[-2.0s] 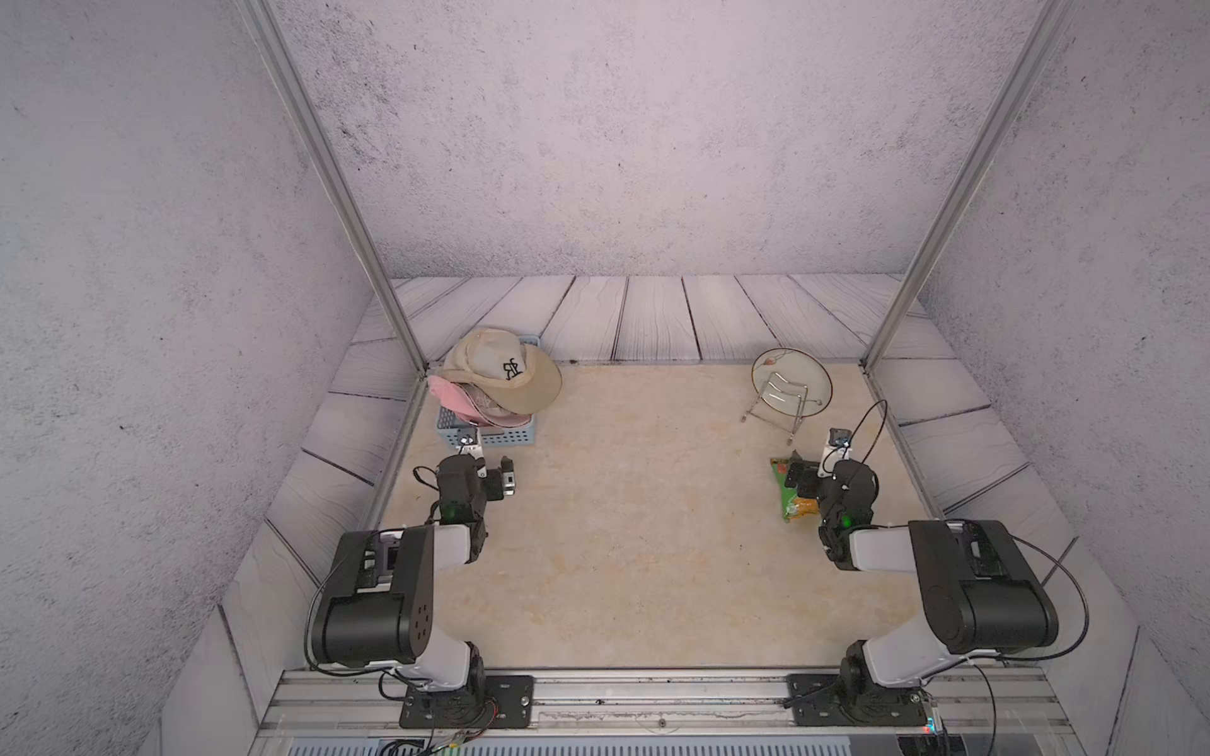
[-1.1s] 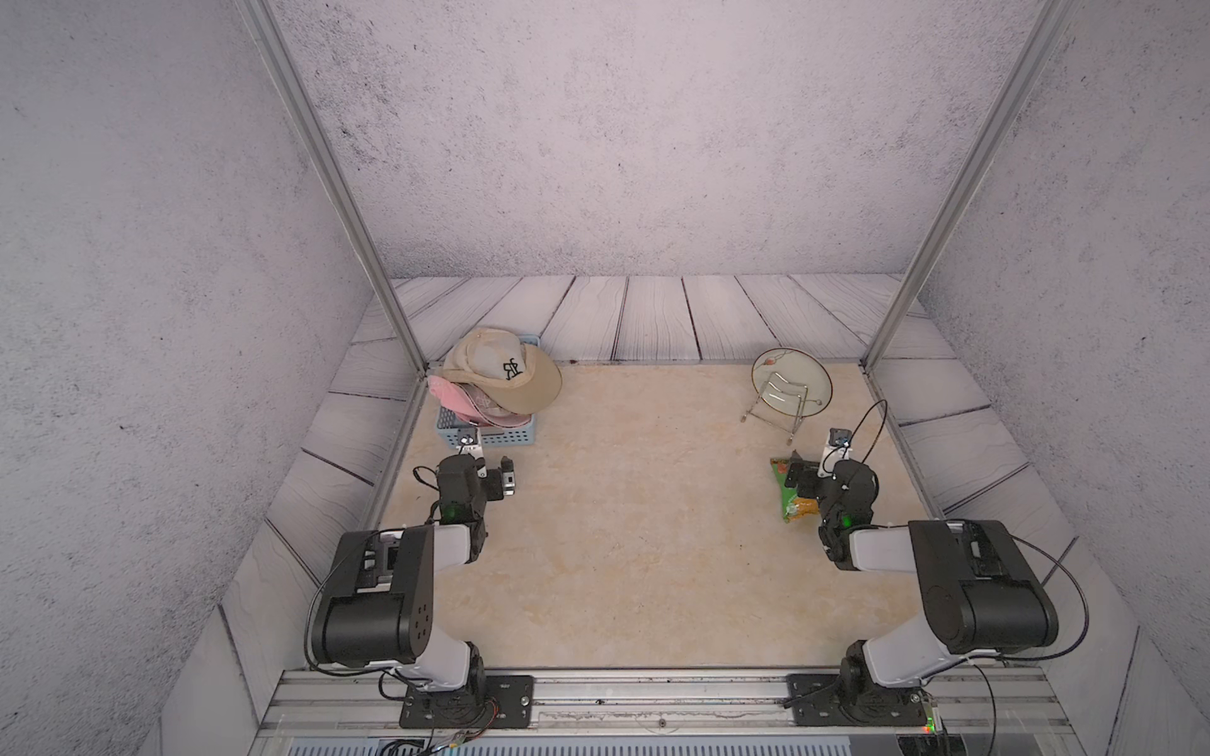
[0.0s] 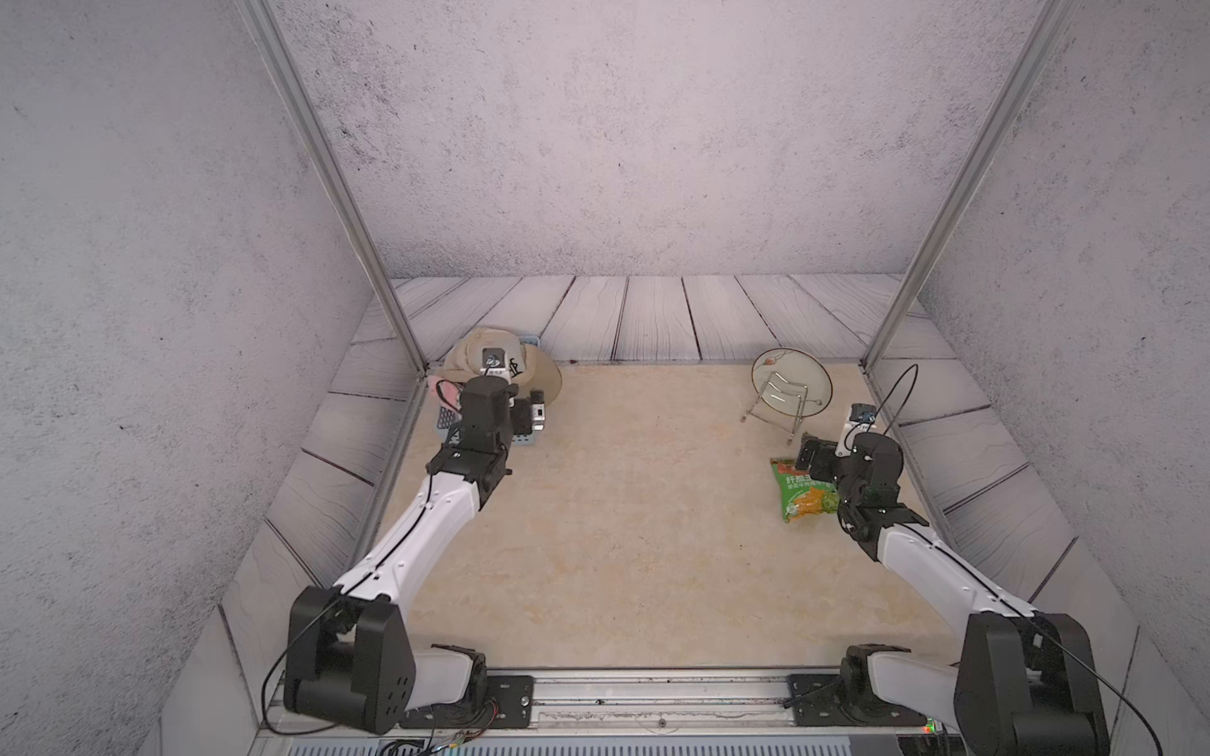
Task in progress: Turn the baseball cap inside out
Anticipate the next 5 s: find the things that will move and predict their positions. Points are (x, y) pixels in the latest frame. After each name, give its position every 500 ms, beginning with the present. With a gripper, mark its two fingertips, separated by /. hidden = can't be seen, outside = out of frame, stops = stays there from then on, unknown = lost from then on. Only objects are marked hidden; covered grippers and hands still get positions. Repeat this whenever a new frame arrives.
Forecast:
beige baseball cap: (503, 370) (501, 370) (497, 372) (493, 374) (488, 346) (492, 344) (586, 407) (662, 464) (665, 491) (664, 498) (663, 501)
robot's left gripper: (483, 394)/(534, 393) (549, 367)/(589, 382) (545, 374)/(574, 388) (541, 385)/(548, 388) (517, 345)/(519, 345) (512, 304)/(515, 304) (599, 380)/(601, 380) (623, 453)/(624, 452) (620, 481)/(622, 480) stops
robot's right gripper: (805, 436)/(855, 445) (794, 449)/(842, 457) (791, 452)/(839, 459) (790, 452)/(838, 460) (788, 452)/(835, 459) (770, 441)/(807, 445) (737, 450)/(753, 446) (683, 494)/(690, 491) (668, 490)/(678, 488) (669, 485)/(685, 482) (665, 493)/(687, 488)

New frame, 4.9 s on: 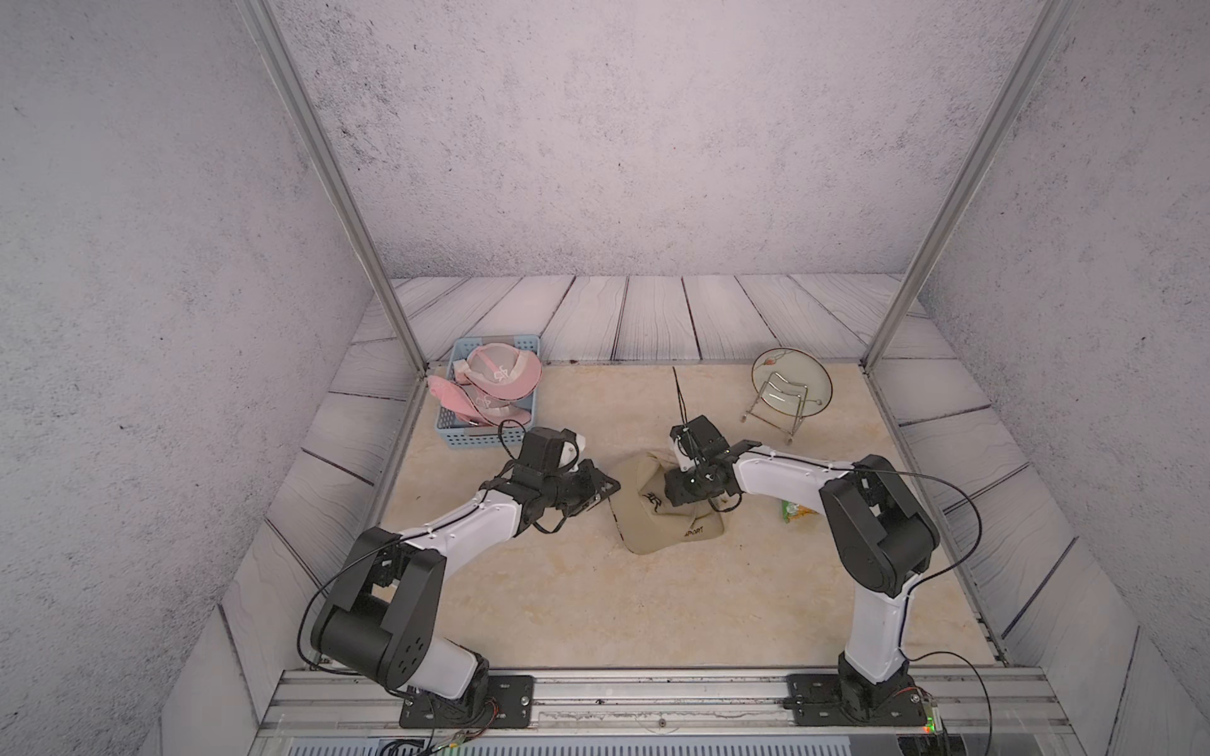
beige baseball cap: (664, 501) (662, 503) (656, 503) (656, 503) (650, 503) (645, 503) (656, 491) (659, 520) stops
robot's left gripper: (617, 489)/(619, 487) (615, 490)/(617, 489) (604, 491)/(606, 490) (605, 491)/(607, 489) (607, 492)/(608, 491) (595, 498)/(597, 497) (602, 484)/(603, 483) (609, 503)/(610, 502) stops
robot's right gripper: (667, 493)/(688, 488) (666, 491)/(672, 489) (669, 499)/(670, 499) (678, 508)/(692, 505) (673, 502)/(686, 500) (673, 492)/(674, 492) (700, 485)/(701, 485) (698, 483)/(710, 483) (657, 514)/(668, 506) (670, 505)/(688, 495) (676, 506)/(693, 497)

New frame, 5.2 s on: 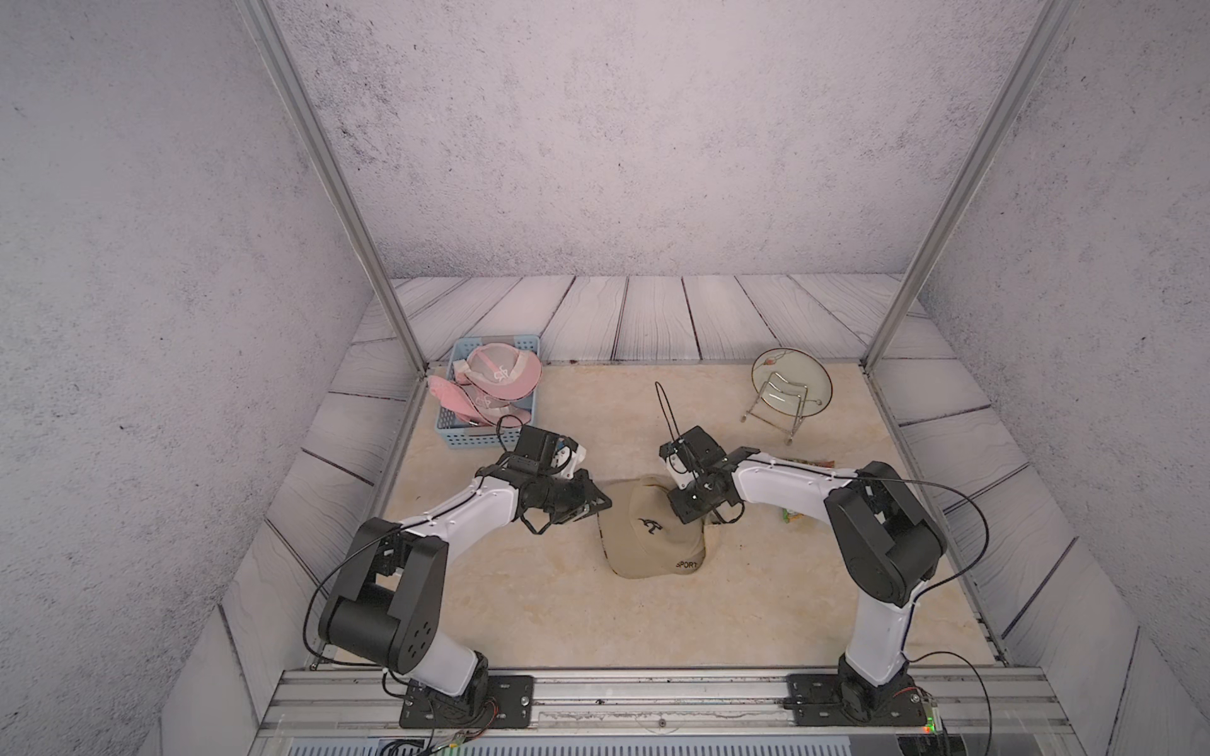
beige baseball cap: (652, 525) (648, 520) (641, 496) (634, 472) (637, 469) (640, 470) (636, 472) (635, 488) (641, 497) (636, 493) (631, 488)
robot's left gripper: (609, 506)/(610, 505) (601, 504)/(603, 503) (601, 490)/(603, 489) (584, 460)/(585, 458) (591, 472)/(591, 469) (597, 476)/(597, 474) (581, 476)/(597, 436) (584, 422)/(630, 439) (630, 444)/(656, 472) (648, 464)/(649, 465) (622, 446)/(623, 447)
robot's right gripper: (673, 512)/(683, 506) (681, 490)/(682, 490) (696, 478)/(705, 478) (682, 516)/(697, 496) (658, 525)/(674, 494) (641, 528)/(656, 497) (656, 493)/(657, 491) (673, 471)/(675, 469) (673, 493)/(675, 492) (669, 494)/(679, 479) (660, 505)/(665, 489)

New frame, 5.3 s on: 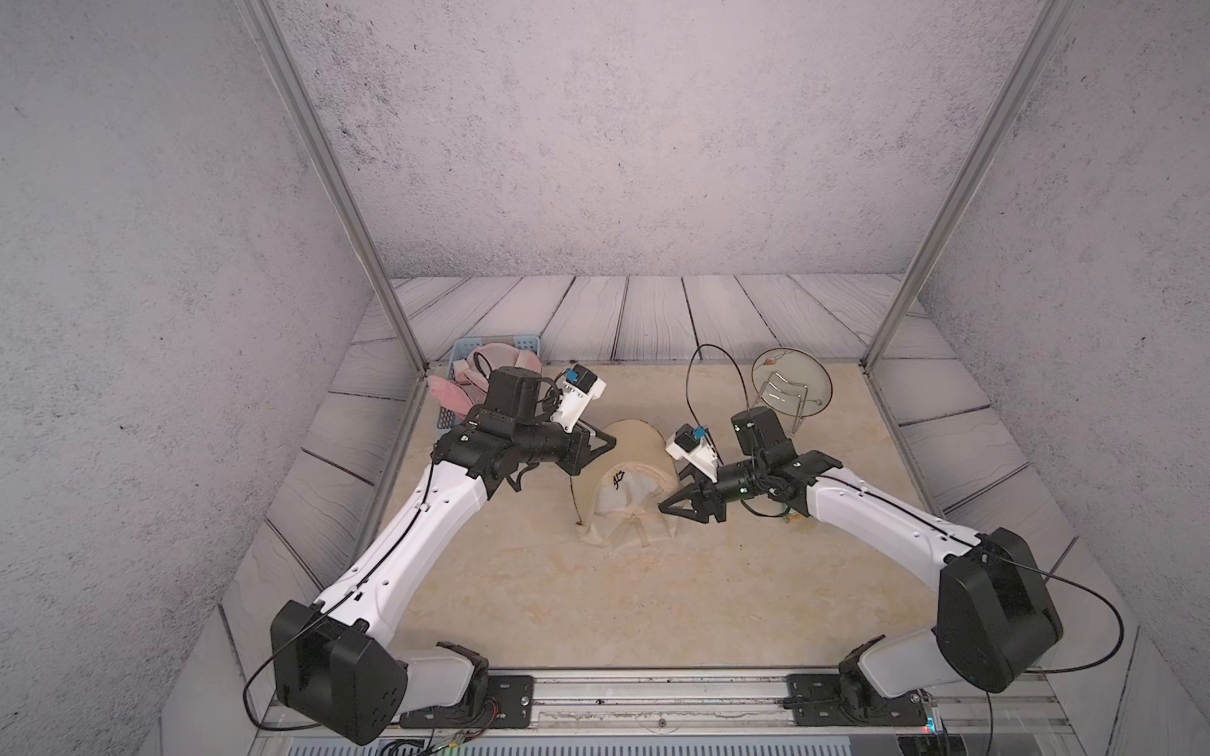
beige baseball cap: (628, 486) (620, 474) (625, 465) (630, 455) (624, 431) (609, 444) (611, 463) (619, 462) (620, 459) (622, 462) (631, 455)
robot's left gripper: (611, 440)/(613, 441) (603, 431)/(604, 432) (607, 426)/(608, 426) (605, 418)/(606, 417) (594, 397)/(595, 396) (573, 418)/(574, 417) (559, 443)/(560, 441) (561, 444)/(562, 442) (564, 448)/(565, 446) (562, 452)/(563, 450) (605, 416)/(606, 414)
robot's right gripper: (659, 511)/(662, 495) (661, 503)/(661, 503) (685, 459)/(685, 459) (682, 462)/(688, 460) (692, 486)/(692, 486) (673, 498)/(688, 488) (647, 500)/(666, 487) (637, 490)/(657, 479) (647, 468)/(665, 463) (650, 483)/(651, 482) (635, 526)/(636, 526)

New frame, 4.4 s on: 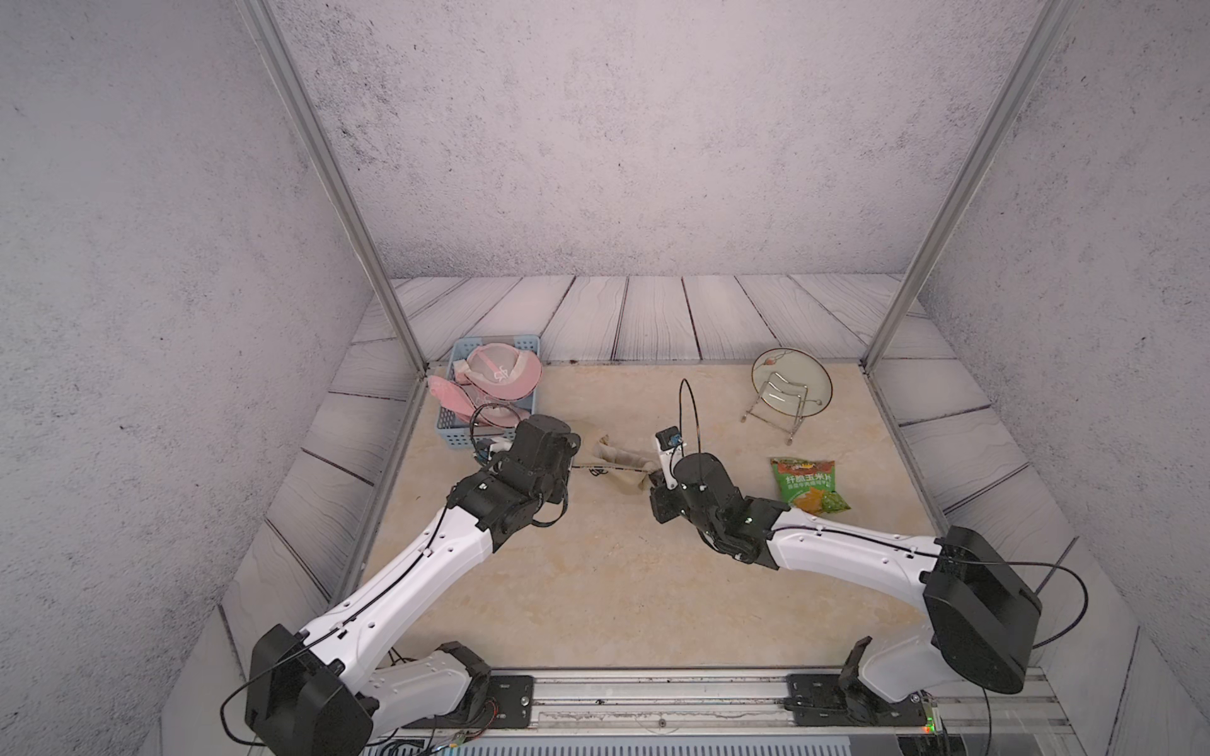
beige baseball cap: (620, 463) (630, 457) (630, 450) (628, 444) (623, 454) (627, 453) (634, 451) (641, 450) (640, 450) (641, 453) (636, 460)
robot's left gripper: (563, 452)/(563, 450) (589, 422)/(590, 420) (628, 408)/(629, 407) (616, 406)/(617, 406) (610, 414)/(611, 415) (616, 415)/(616, 415) (619, 400)/(620, 400) (619, 406)/(620, 406) (606, 408)/(607, 408) (593, 420)/(594, 419) (604, 427)/(606, 426)
robot's right gripper: (652, 473)/(653, 473) (640, 519)/(640, 519) (634, 532)/(636, 529) (667, 501)/(680, 488) (685, 476)/(699, 458) (675, 476)/(679, 453) (676, 488)/(675, 476) (695, 460)/(696, 459) (705, 456)/(710, 456) (708, 474)/(725, 472) (706, 486)/(728, 477)

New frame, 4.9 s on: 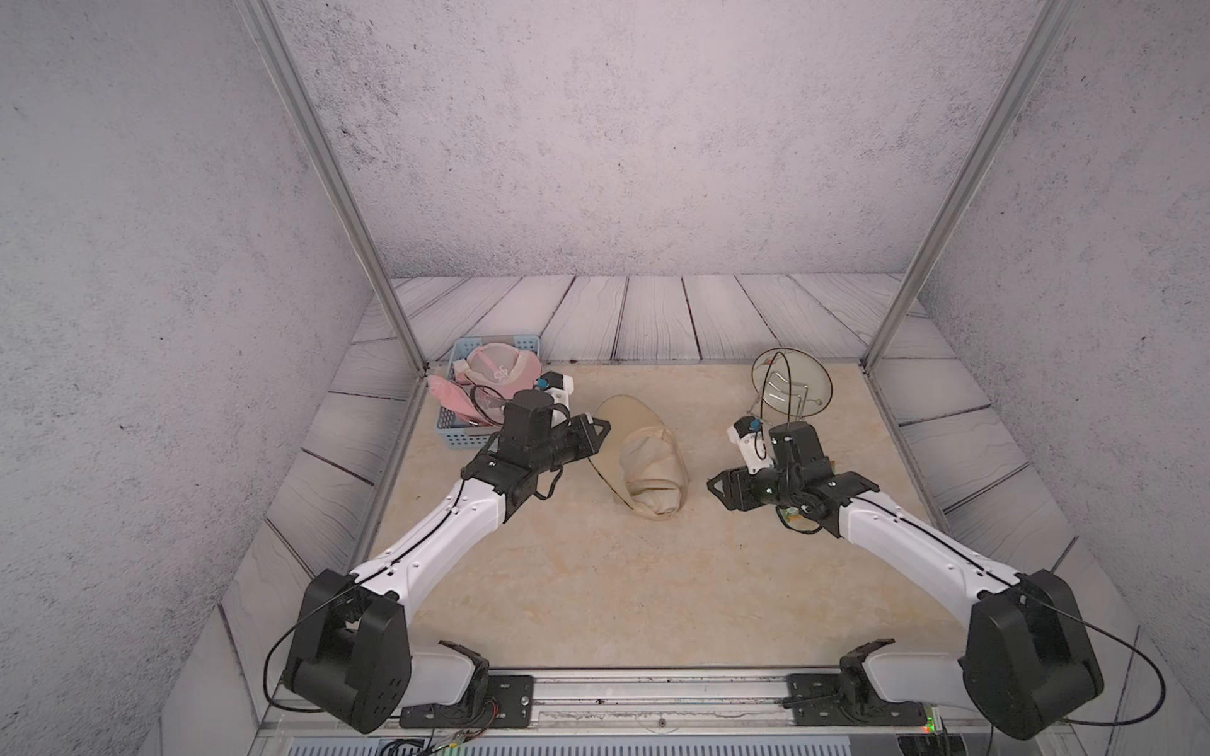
beige baseball cap: (637, 457) (630, 471) (628, 474) (629, 471) (629, 468) (639, 454) (649, 455) (670, 462) stops
robot's left gripper: (607, 427)/(608, 426) (585, 445)/(586, 444) (577, 453)/(578, 451) (575, 453)/(576, 452) (578, 445)/(579, 443) (622, 396)/(624, 396) (626, 407)/(628, 408) (648, 413)/(649, 413) (661, 406)/(662, 406) (658, 420)/(659, 420) (650, 414)/(652, 414)
robot's right gripper: (708, 486)/(731, 480) (673, 549)/(689, 521) (648, 534)/(666, 504) (644, 510)/(662, 488) (650, 517)/(651, 515) (632, 532)/(634, 526) (653, 540)/(666, 514) (660, 486)/(665, 480) (670, 455)/(675, 452) (697, 452)/(704, 450) (701, 494)/(708, 491)

